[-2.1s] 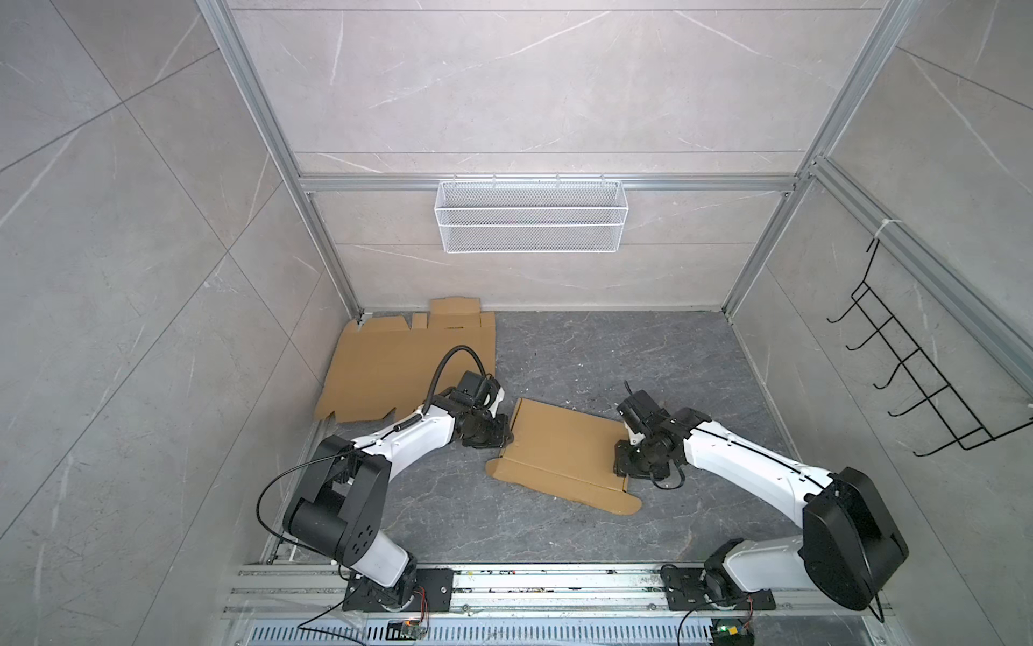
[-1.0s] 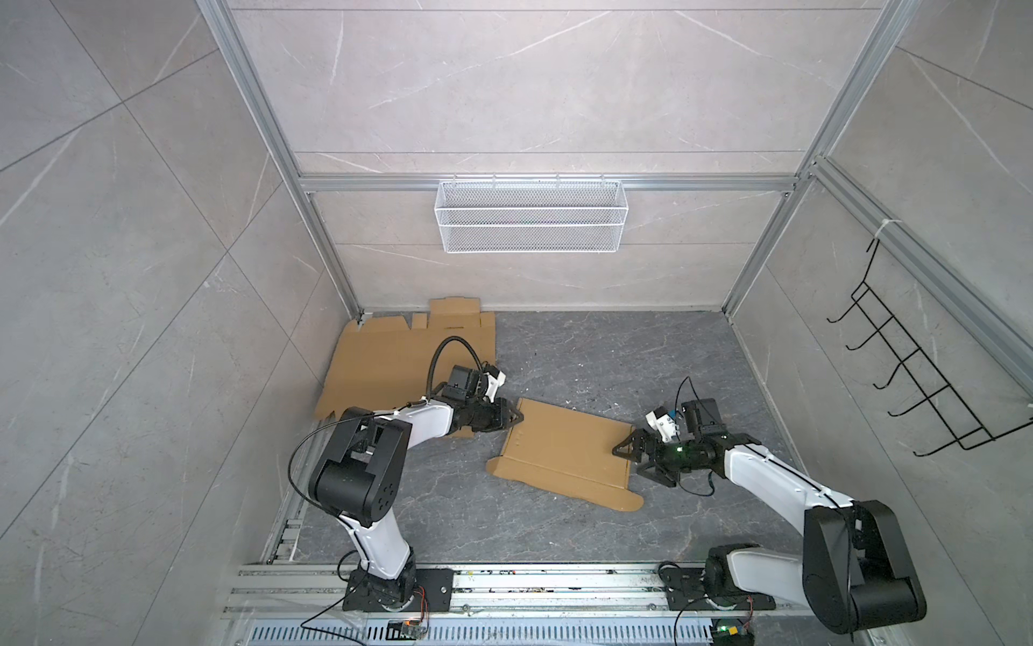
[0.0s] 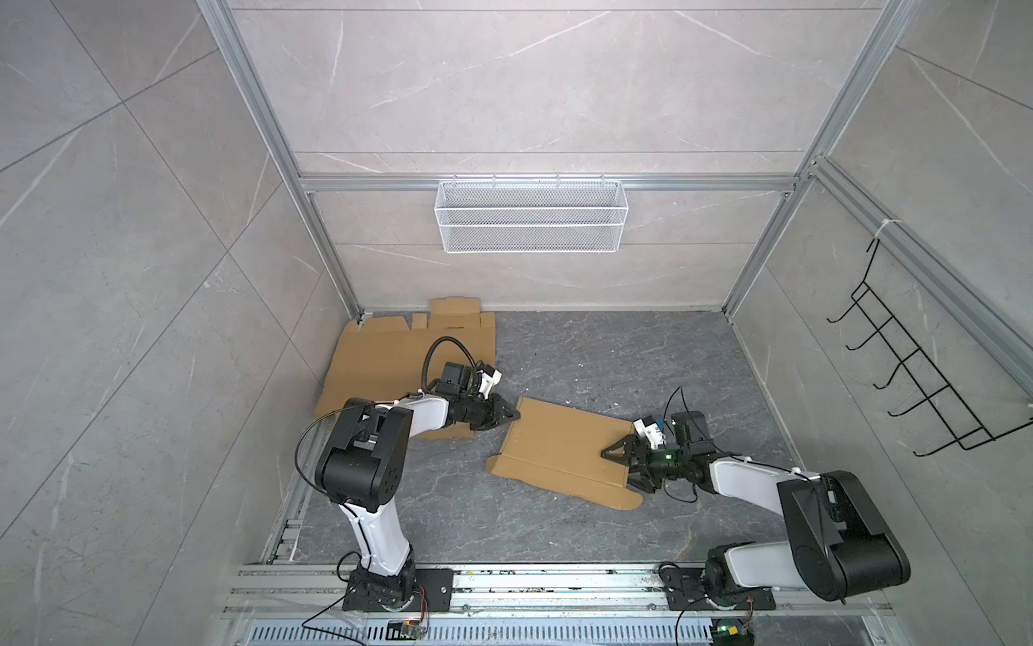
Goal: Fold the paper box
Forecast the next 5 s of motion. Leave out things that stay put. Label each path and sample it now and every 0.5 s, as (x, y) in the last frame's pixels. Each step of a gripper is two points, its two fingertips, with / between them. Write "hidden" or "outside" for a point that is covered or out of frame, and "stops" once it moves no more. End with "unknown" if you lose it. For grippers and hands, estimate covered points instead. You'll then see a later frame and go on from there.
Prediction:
brown cardboard box: (566, 452) (560, 444) (563, 414) (562, 407) (561, 402) (561, 403) (557, 404) (552, 408) (554, 422) stops
robot's left gripper: (514, 419)/(518, 417) (500, 411)/(515, 406) (453, 359)/(482, 360) (526, 407)/(541, 445) (549, 390)/(551, 430) (552, 389)/(550, 418) (549, 396)/(546, 416) (540, 398)/(539, 416) (551, 408)/(554, 427) (554, 415)/(558, 440) (549, 407)/(554, 434)
robot's right gripper: (601, 455)/(617, 475) (601, 452)/(608, 467) (608, 422)/(611, 438) (611, 413)/(613, 431) (612, 409)/(612, 430) (609, 408)/(609, 428) (607, 410)/(608, 435) (623, 391)/(625, 422) (635, 384)/(646, 408) (638, 399)/(654, 418) (645, 407)/(669, 408)

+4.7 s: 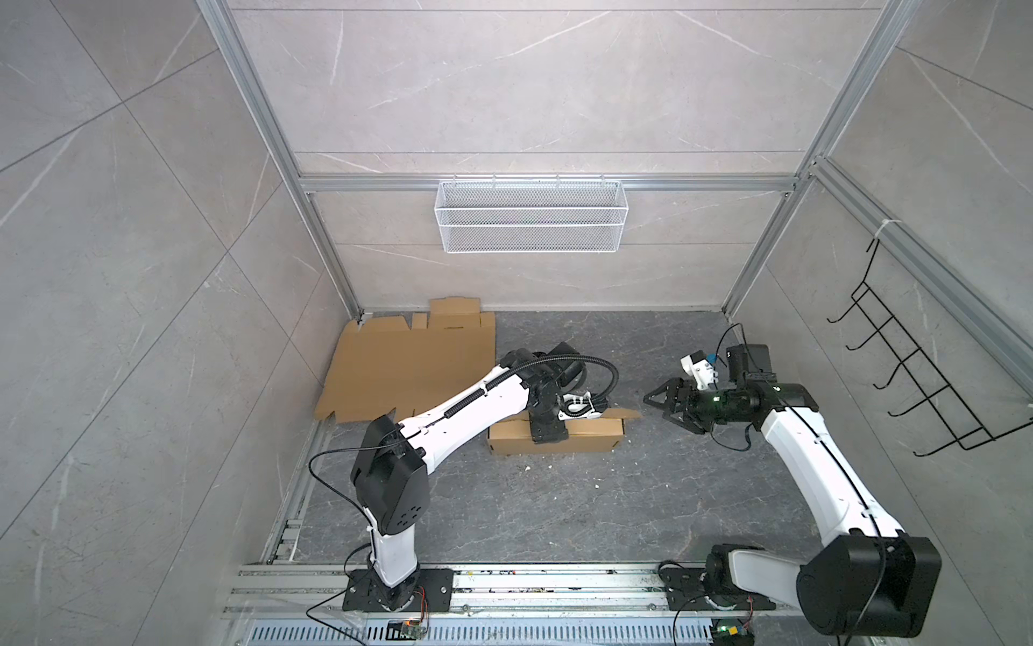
robot's left gripper: (553, 413)/(557, 440) (549, 402)/(553, 429) (549, 402)/(553, 428) (549, 401)/(553, 427) (551, 392)/(557, 422) (568, 382)/(576, 396) (573, 404)/(581, 413) stops
robot's right gripper: (645, 400)/(663, 415) (645, 420)/(671, 409) (630, 408)/(649, 393) (620, 401)/(629, 391) (619, 399)/(624, 394) (618, 401)/(622, 397) (616, 402)/(620, 398) (613, 394)/(615, 392) stops

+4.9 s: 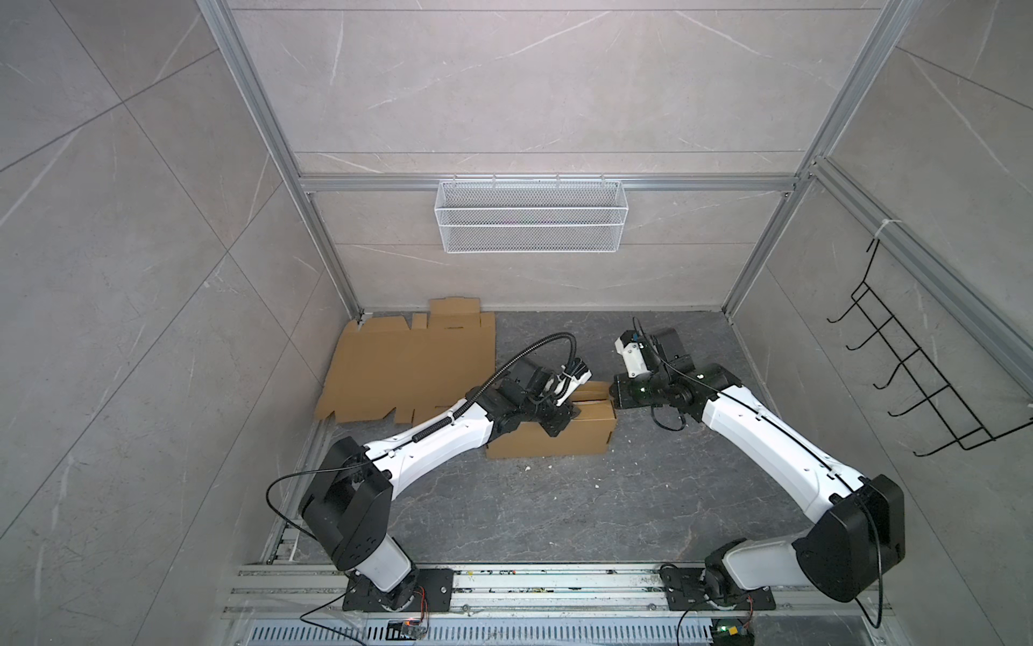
robot's left gripper: (574, 406)/(581, 413) (574, 406)/(581, 413) (575, 407)/(581, 414) (574, 406)/(581, 414) (556, 408)/(566, 419) (463, 392)/(481, 400) (470, 400)/(483, 404) (477, 395)/(479, 396) stops

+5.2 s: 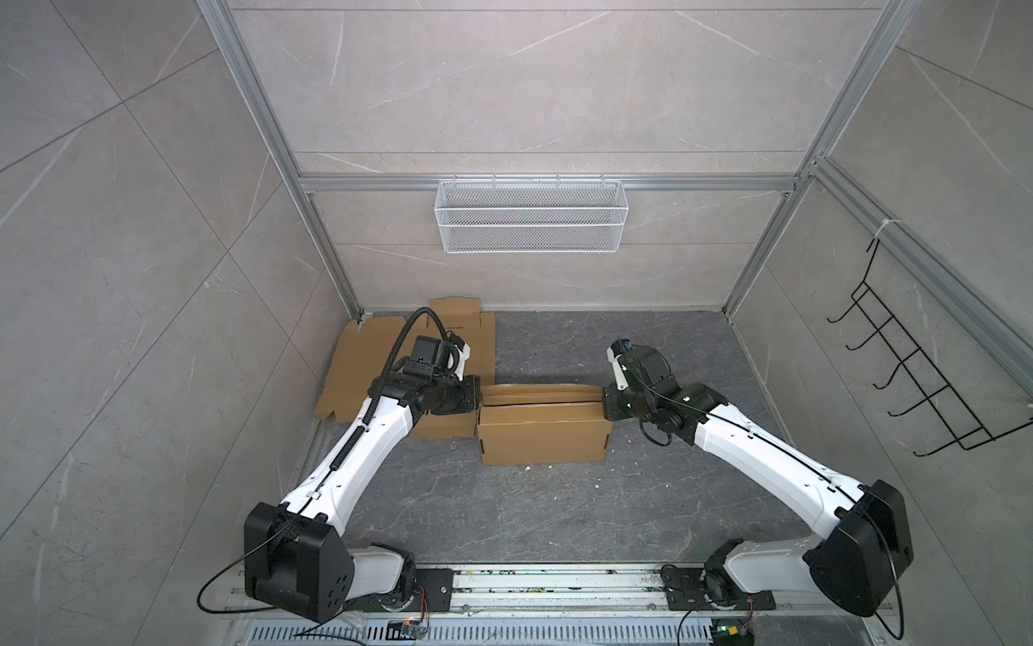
brown cardboard box: (544, 423) (544, 425) (544, 426) (546, 436) (554, 438) (565, 431) (565, 435) stops
robot's left gripper: (482, 398)/(482, 398) (482, 401)/(482, 401) (482, 402)/(482, 401) (483, 410)/(483, 410) (485, 412)/(485, 412) (506, 397)/(506, 397) (505, 403)/(506, 403) (504, 408)/(504, 408) stops
robot's right gripper: (607, 396)/(608, 396) (606, 396)/(608, 396) (606, 396)/(608, 396) (606, 398)/(608, 398) (609, 403)/(610, 402) (632, 407)/(634, 407) (632, 410)/(634, 410) (632, 411)/(634, 411) (632, 412)/(634, 412) (632, 412)/(634, 412) (622, 416)/(638, 416)

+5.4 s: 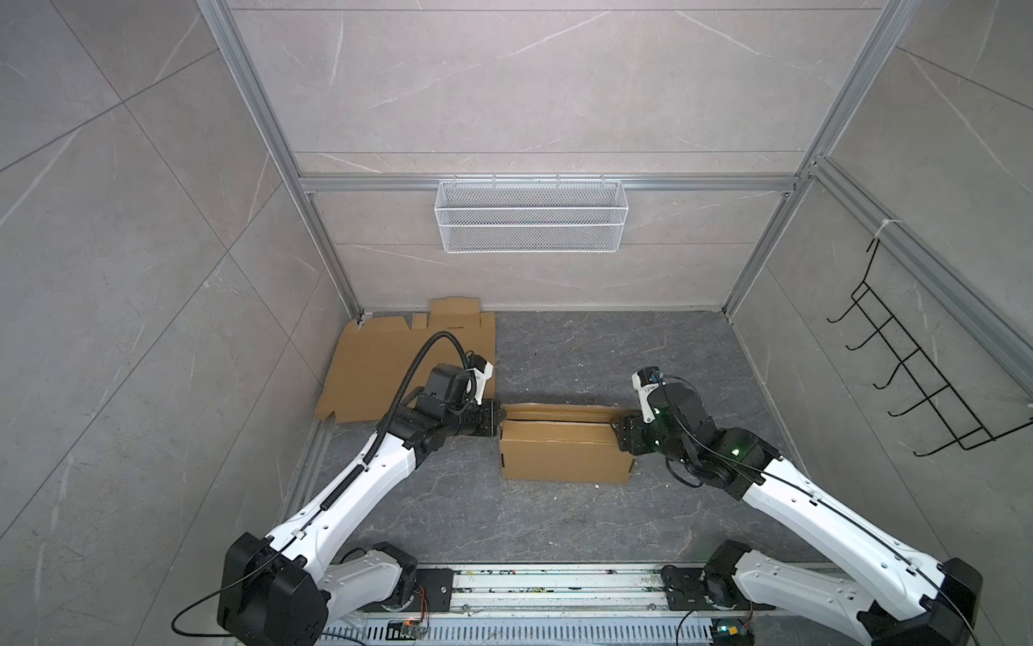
robot's left gripper: (505, 415)/(506, 415) (506, 416)/(506, 416) (507, 417)/(507, 417) (507, 417)/(507, 417) (505, 423)/(511, 424) (481, 414)/(498, 408) (492, 412)/(505, 402) (497, 417)/(504, 412) (495, 422)/(503, 419) stops
robot's right gripper: (611, 422)/(642, 416) (592, 420)/(621, 388) (565, 438)/(581, 400) (562, 449)/(574, 412) (564, 442)/(572, 416) (563, 442)/(570, 418) (557, 443)/(564, 419) (555, 445)/(564, 420) (555, 447)/(564, 420) stops

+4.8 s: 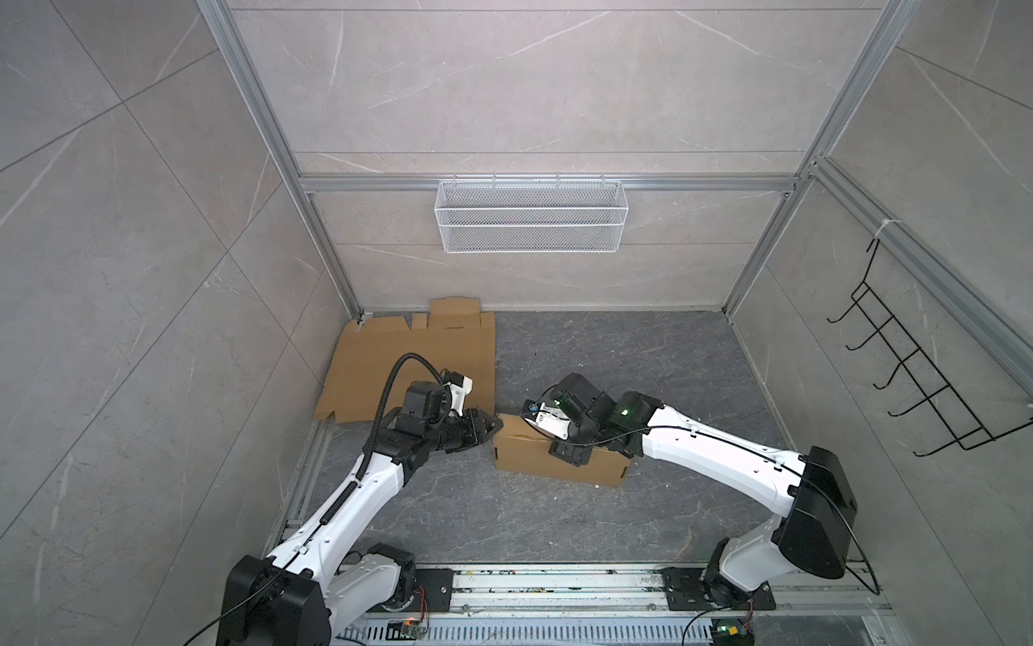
brown cardboard box: (562, 449) (562, 452) (562, 452) (562, 452) (562, 452) (562, 452) (562, 452) (562, 452) (566, 447) (583, 428) (599, 422)
robot's left gripper: (493, 430)/(500, 427) (493, 429)/(501, 426) (492, 428)/(500, 426) (491, 430)/(499, 427) (492, 430)/(500, 427) (492, 430)/(500, 427) (492, 429)/(500, 427) (491, 428)/(500, 426) (480, 430)/(496, 426) (466, 397)/(485, 391) (446, 379)/(484, 371)
robot's right gripper: (554, 450)/(565, 421) (551, 442)/(573, 408) (624, 430)/(656, 439) (619, 442)/(635, 451) (618, 443)/(633, 450) (620, 440)/(642, 446) (565, 446)/(591, 418) (557, 455)/(573, 424) (558, 454)/(568, 429) (590, 430)/(595, 406) (607, 445)/(610, 411)

